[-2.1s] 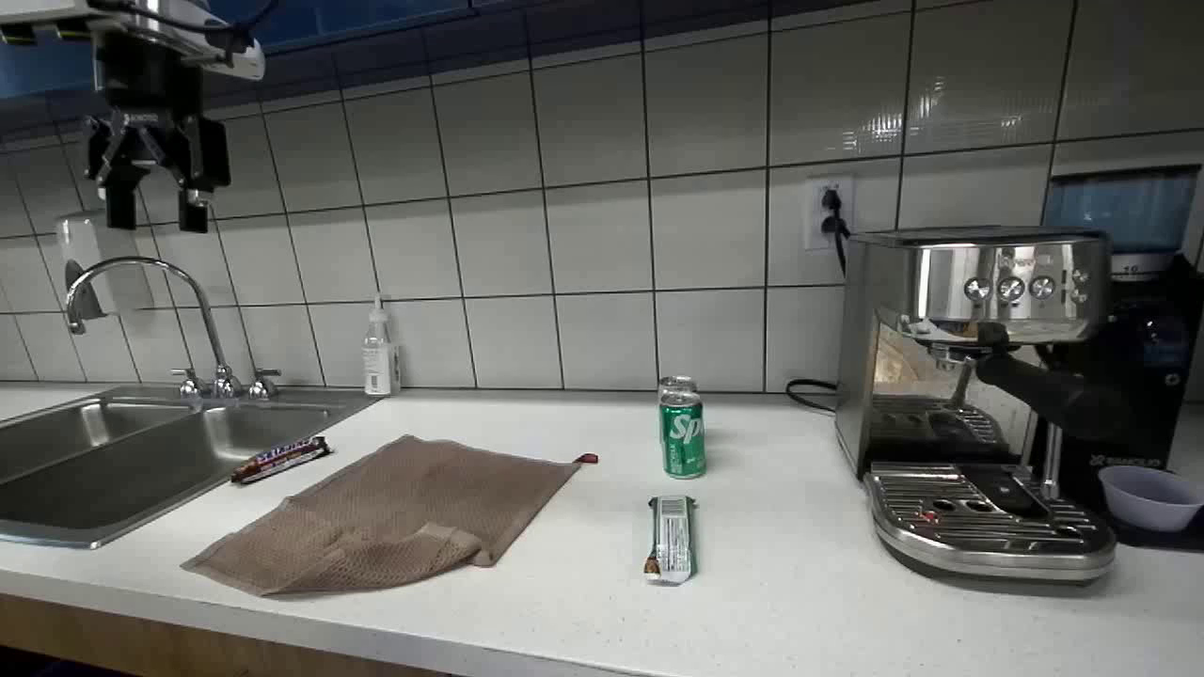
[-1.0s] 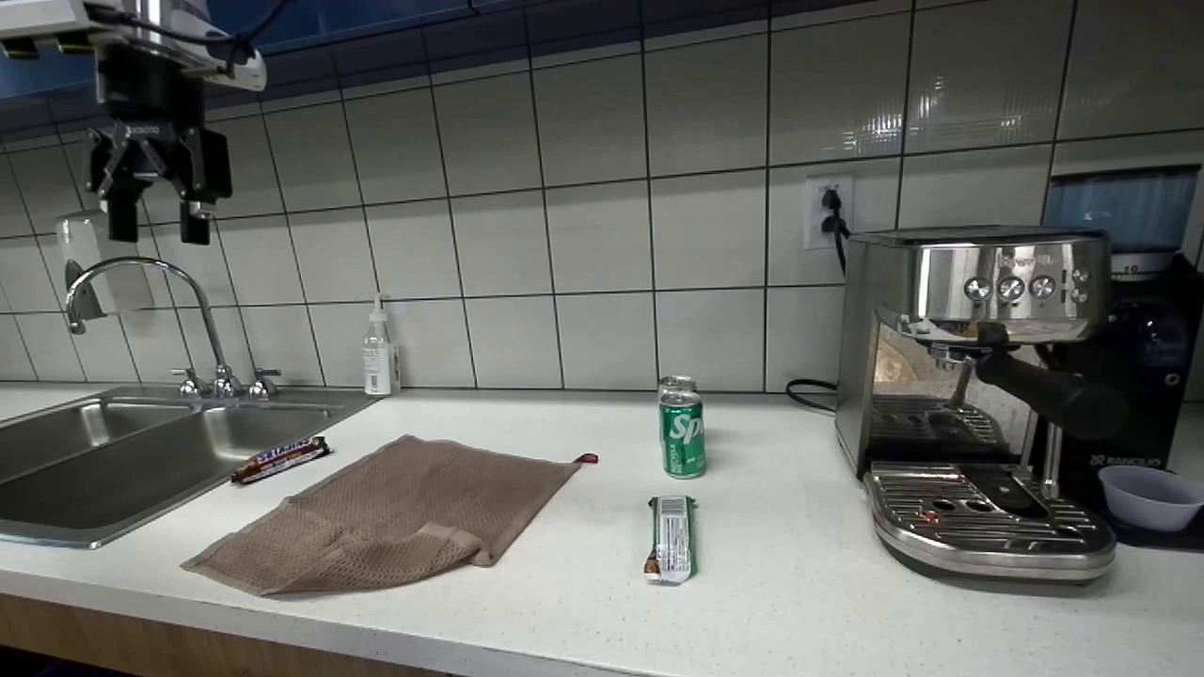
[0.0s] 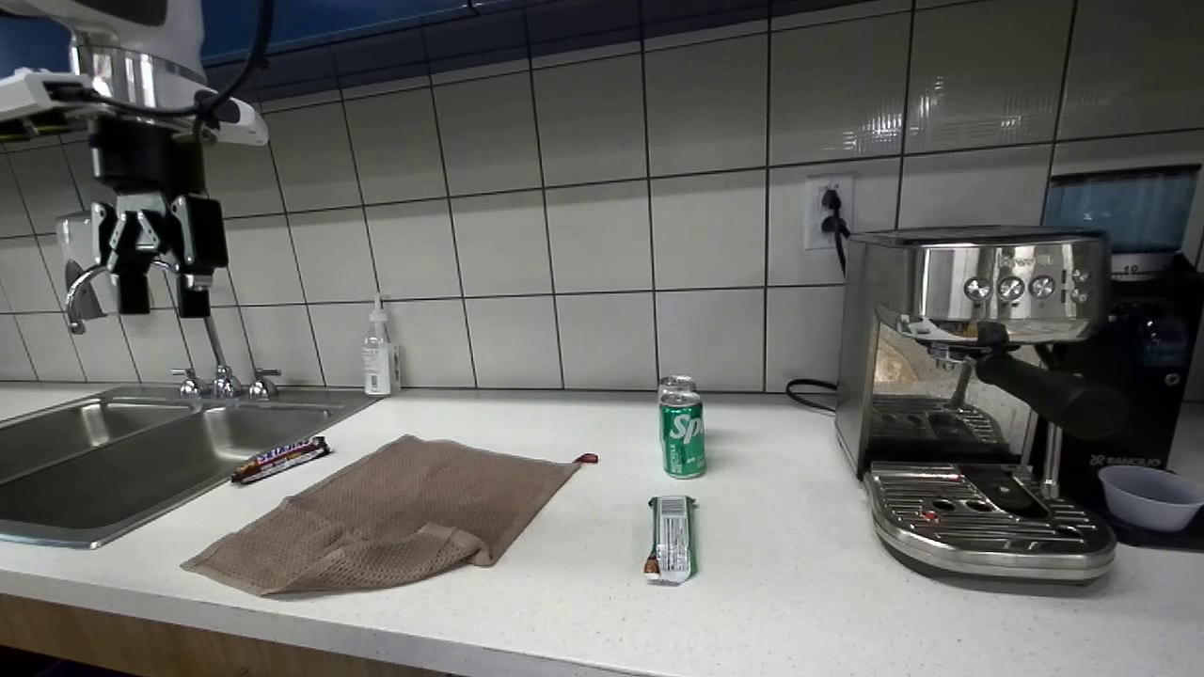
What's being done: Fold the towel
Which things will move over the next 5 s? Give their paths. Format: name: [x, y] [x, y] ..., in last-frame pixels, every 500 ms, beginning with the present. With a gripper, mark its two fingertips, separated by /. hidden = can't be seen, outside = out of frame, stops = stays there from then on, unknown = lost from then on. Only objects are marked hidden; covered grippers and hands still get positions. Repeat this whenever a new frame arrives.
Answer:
gripper: [201, 316]/[139, 313] [206, 348]/[156, 343] [257, 374]/[208, 371] [318, 402]/[265, 399] [351, 444]/[297, 438] [371, 488]/[314, 481] [382, 516]/[323, 510] [399, 535]/[340, 530] [406, 553]/[347, 547] [409, 565]/[350, 558] [398, 575]/[365, 571]

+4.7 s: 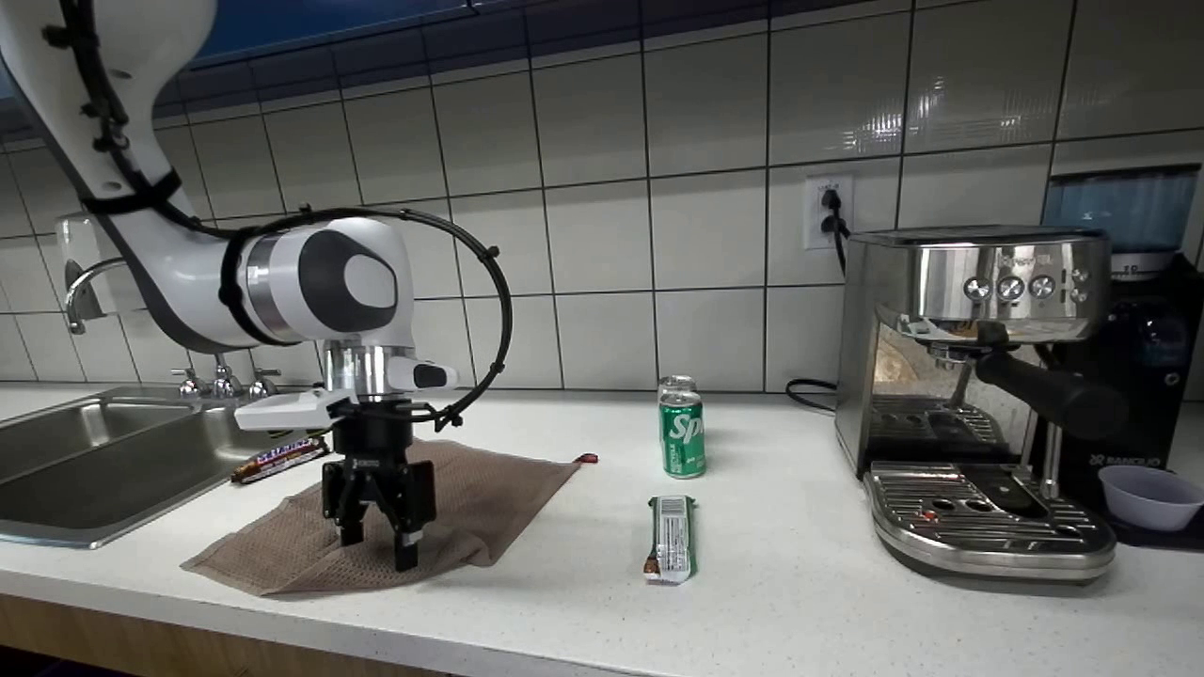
brown towel: [395, 515] [395, 515] [395, 514] [395, 512] [390, 506] [384, 501] [379, 498] [376, 494] [373, 488] stops
gripper: [408, 568]/[353, 561] [392, 577]/[370, 574] [381, 574]/[380, 573] [387, 545]/[386, 545] [379, 511]/[377, 511] [361, 479]/[360, 480] [349, 467]/[348, 467] [355, 462]/[354, 462] [367, 448]/[366, 448] [372, 438]/[370, 438] [376, 435]/[375, 435]

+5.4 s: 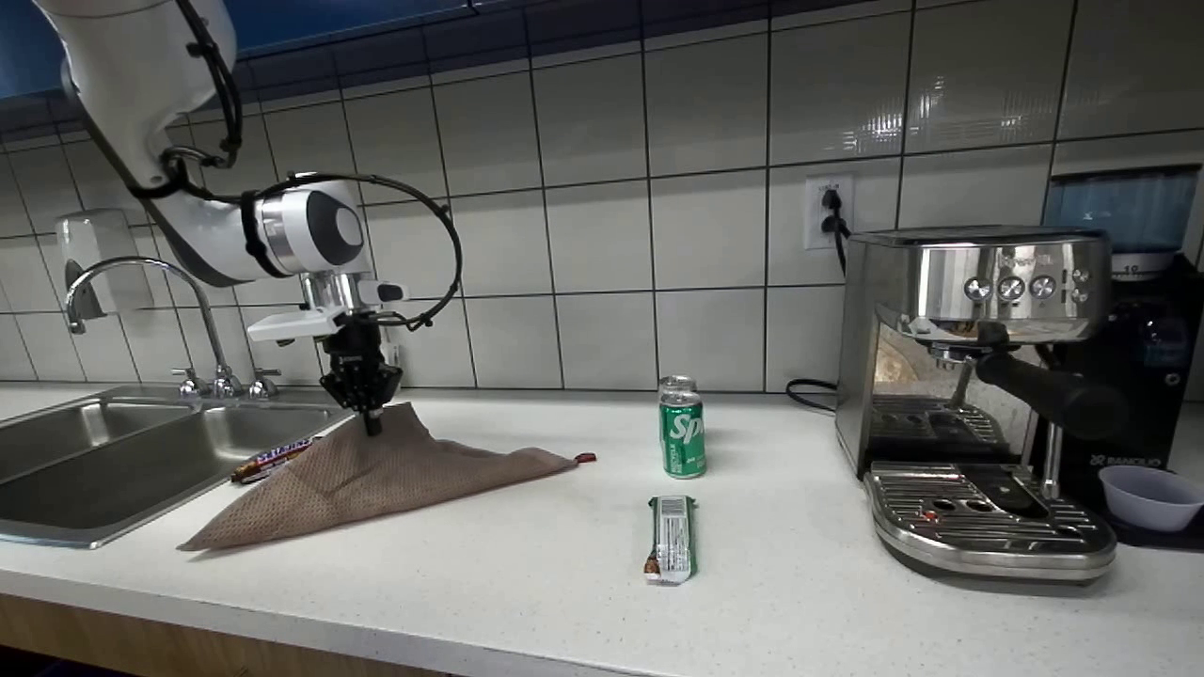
gripper: [375, 434]/[374, 435] [379, 429]/[378, 430] [382, 425]/[381, 425] [378, 430]/[377, 430] [373, 446]/[371, 446] [379, 452]/[378, 452] [382, 453]/[381, 453] [389, 452]/[371, 454] [403, 440]/[358, 445] [418, 434]/[370, 436] [434, 435]/[388, 433]

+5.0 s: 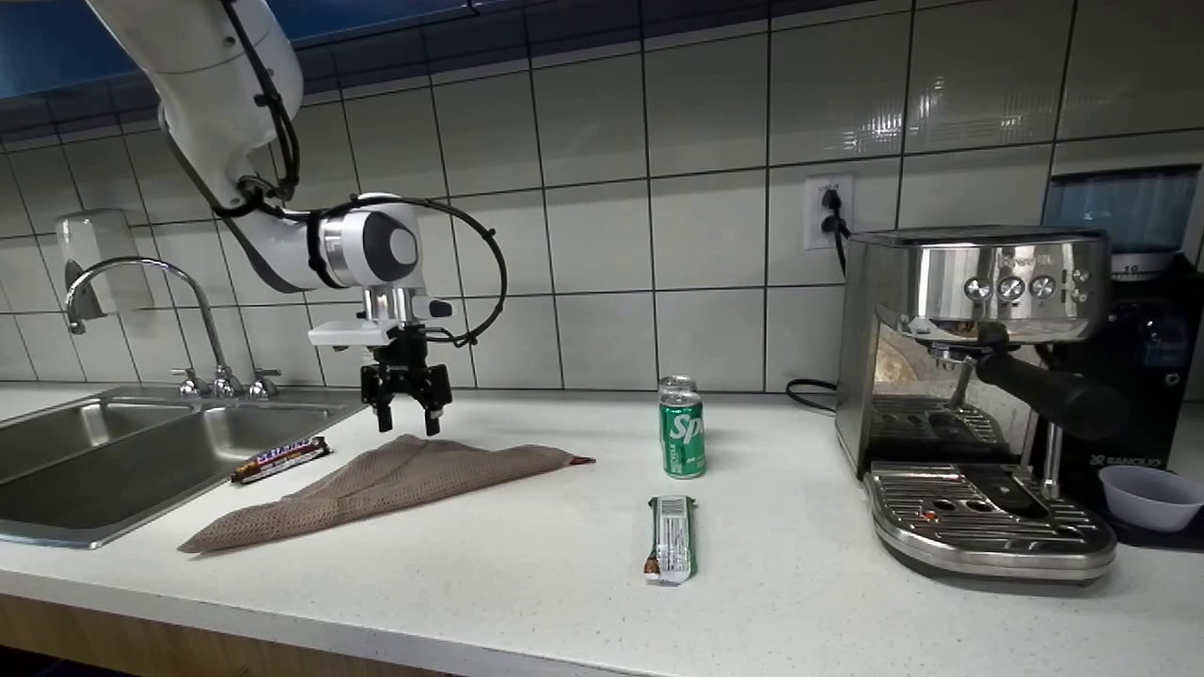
gripper: [434, 435]/[388, 433] [453, 436]/[409, 433] [477, 451]/[435, 447] [500, 462]/[460, 455] [517, 469]/[482, 457] [527, 473]/[496, 457] [533, 476]/[507, 457] [537, 473]/[516, 454] [544, 473]/[524, 453] [556, 475]/[537, 455] [564, 476]/[546, 456]

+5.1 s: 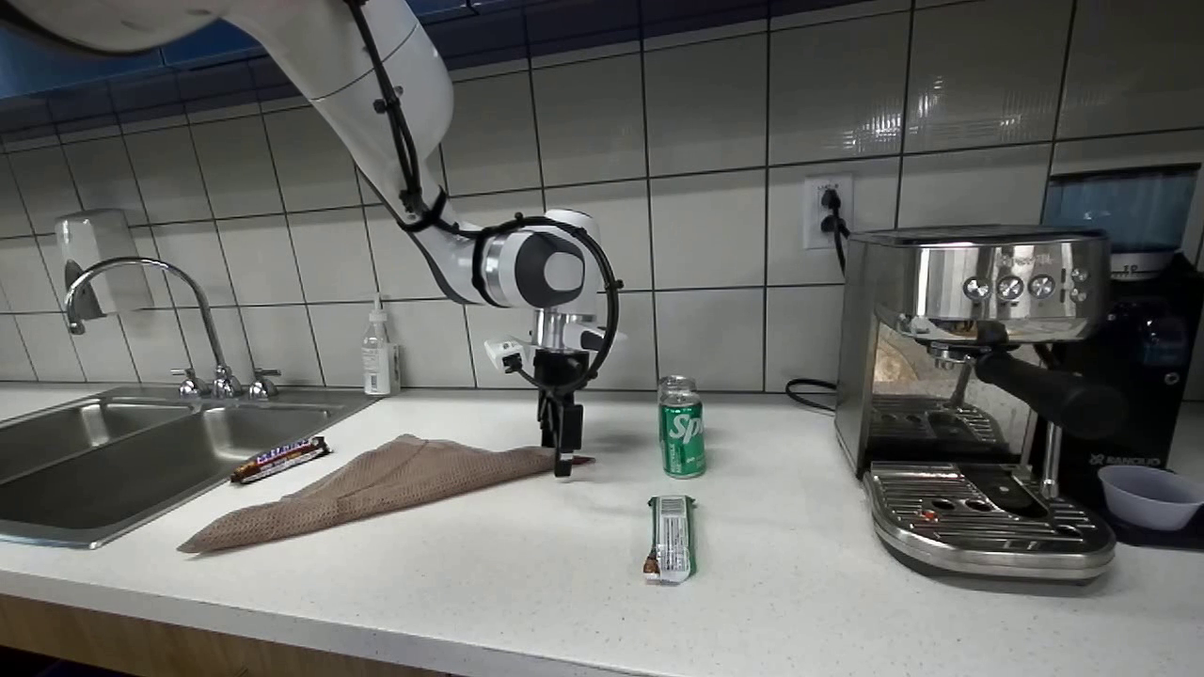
brown towel: [376, 489] [378, 488] [378, 487] [378, 483] [373, 482] [368, 481] [361, 481] [353, 482] [345, 483] [338, 486] [330, 488]
gripper: [565, 477]/[548, 457] [561, 472]/[554, 464] [557, 466]/[557, 465] [545, 441]/[545, 441] [522, 426]/[522, 425] [484, 423]/[483, 422] [441, 423]/[440, 422] [402, 424]/[401, 423] [365, 430]/[364, 430] [337, 441]/[336, 440] [324, 451]/[323, 451]

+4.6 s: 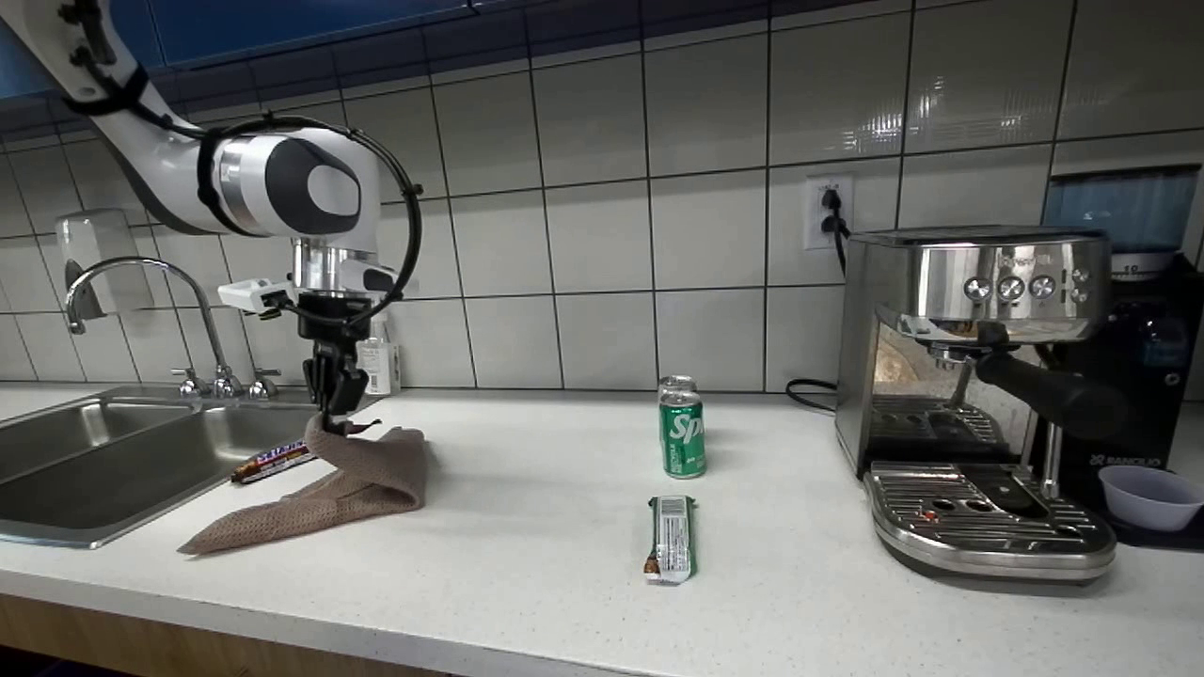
brown towel: [337, 487] [329, 489] [318, 489] [310, 490] [304, 492] [298, 496] [289, 505] stops
gripper: [335, 443]/[334, 443] [320, 453]/[319, 452] [295, 452]/[294, 452] [283, 446]/[282, 446] [271, 448]/[269, 448] [257, 452]/[255, 452] [242, 457]/[238, 457] [250, 455]/[219, 455] [259, 440]/[212, 441] [275, 426]/[230, 426] [308, 409]/[267, 407]

